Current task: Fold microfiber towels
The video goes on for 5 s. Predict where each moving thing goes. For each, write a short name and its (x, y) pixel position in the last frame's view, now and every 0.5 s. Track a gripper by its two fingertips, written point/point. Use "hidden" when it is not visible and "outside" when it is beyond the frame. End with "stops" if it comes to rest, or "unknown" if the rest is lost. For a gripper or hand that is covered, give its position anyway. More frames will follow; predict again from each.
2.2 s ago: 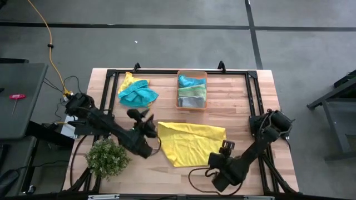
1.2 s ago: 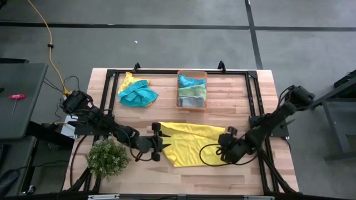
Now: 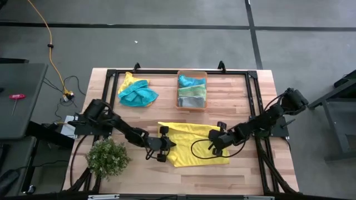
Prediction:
yellow microfiber towel: (195, 144) (195, 144) (195, 144) (195, 144) (196, 143) (196, 142) (196, 142) (194, 144) (187, 148) stops
robot's left gripper: (176, 145)/(176, 145) (176, 146)/(176, 146) (175, 146)/(175, 146) (175, 146)/(175, 146) (176, 146)/(176, 146) (176, 145)/(176, 145) (176, 145)/(176, 145) (175, 146)/(175, 146) (164, 150)/(164, 150) (163, 138)/(163, 138) (153, 140)/(153, 140)
robot's right gripper: (210, 139)/(210, 139) (213, 135)/(213, 135) (215, 120)/(215, 120) (220, 137)/(220, 137) (219, 125)/(219, 125) (225, 102)/(225, 102) (222, 135)/(222, 135) (222, 153)/(222, 153) (224, 167)/(224, 167) (216, 159)/(216, 159) (208, 155)/(208, 155)

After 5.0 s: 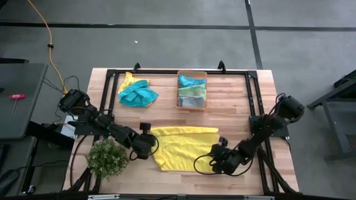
robot's left gripper: (153, 140)/(153, 140) (154, 135)/(154, 135) (155, 117)/(155, 117) (163, 118)/(163, 118) (168, 139)/(168, 139) (171, 144)/(171, 144) (172, 144)/(172, 144) (169, 147)/(169, 147) (168, 152)/(168, 152) (165, 154)/(165, 154) (154, 159)/(154, 159)
robot's right gripper: (208, 155)/(208, 155) (205, 159)/(205, 159) (207, 161)/(207, 161) (207, 161)/(207, 161) (205, 149)/(205, 149) (204, 136)/(204, 136) (217, 116)/(217, 116) (211, 137)/(211, 137) (204, 158)/(204, 158) (205, 162)/(205, 162) (206, 161)/(206, 161)

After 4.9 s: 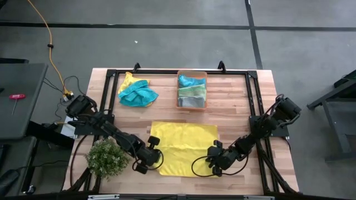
yellow microfiber towel: (185, 149) (182, 149) (182, 149) (182, 149) (182, 150) (181, 150) (180, 151) (179, 153) (179, 154) (179, 153) (179, 151)
robot's left gripper: (156, 158)/(156, 158) (148, 167)/(148, 167) (157, 164)/(157, 164) (160, 163)/(160, 163) (153, 175)/(153, 175) (158, 172)/(158, 172) (158, 161)/(158, 161) (154, 174)/(154, 174) (145, 191)/(145, 191) (158, 158)/(158, 158) (155, 141)/(155, 141)

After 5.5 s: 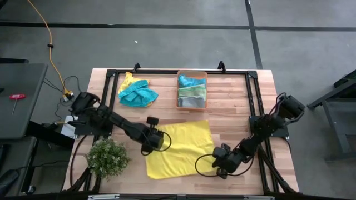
robot's left gripper: (155, 133)/(155, 133) (158, 121)/(158, 121) (163, 125)/(163, 125) (158, 141)/(158, 141) (156, 139)/(156, 139) (160, 125)/(160, 125) (150, 116)/(152, 119) (148, 114)/(151, 120) (149, 118)/(152, 123) (151, 120)/(151, 120) (151, 120)/(151, 120)
robot's right gripper: (213, 165)/(213, 165) (212, 163)/(212, 163) (203, 146)/(203, 146) (204, 126)/(204, 126) (206, 121)/(206, 121) (208, 118)/(208, 118) (214, 118)/(214, 118) (215, 123)/(217, 119) (214, 123)/(218, 119) (211, 120)/(215, 117) (211, 119)/(214, 118)

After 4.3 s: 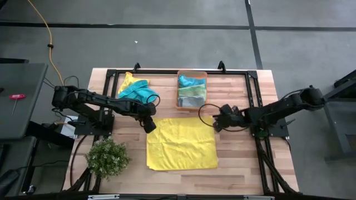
yellow microfiber towel: (182, 144) (182, 144) (182, 144) (182, 144) (182, 143) (182, 141) (182, 137) (181, 135) (181, 138) (181, 142) (180, 143)
robot's left gripper: (151, 119)/(152, 121) (151, 120)/(151, 120) (152, 120)/(152, 120) (152, 120)/(152, 120) (153, 119)/(153, 119) (154, 117)/(154, 117) (156, 110)/(156, 110) (153, 108)/(153, 108) (153, 121)/(153, 121) (151, 132)/(151, 132) (147, 140)/(147, 140)
robot's right gripper: (215, 119)/(219, 115) (211, 119)/(215, 117) (208, 119)/(211, 118) (208, 117)/(211, 116) (210, 115)/(210, 115) (210, 114)/(210, 114) (214, 111)/(214, 111) (216, 114)/(216, 114) (216, 127)/(216, 127) (213, 141)/(213, 141) (214, 150)/(214, 150)

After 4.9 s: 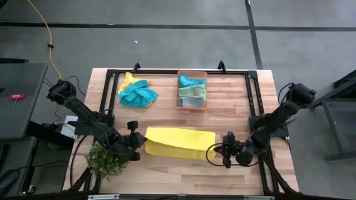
yellow microfiber towel: (180, 143) (180, 144) (180, 144) (180, 145) (181, 146) (181, 146) (181, 146) (181, 146) (182, 143) (184, 140) (185, 136)
robot's left gripper: (148, 139)/(148, 139) (148, 145)/(148, 145) (149, 149)/(149, 149) (148, 153)/(148, 154) (148, 153)/(147, 155) (152, 150)/(150, 157) (151, 130)/(151, 136) (148, 132)/(148, 138) (148, 132)/(148, 137) (148, 132)/(148, 137) (150, 129)/(150, 129)
robot's right gripper: (213, 150)/(213, 150) (213, 152)/(213, 152) (214, 153)/(214, 153) (215, 155)/(215, 155) (214, 156)/(214, 156) (211, 155)/(213, 149) (208, 149)/(210, 142) (208, 150)/(210, 142) (211, 139)/(212, 132) (211, 139)/(213, 133) (216, 131)/(216, 130)

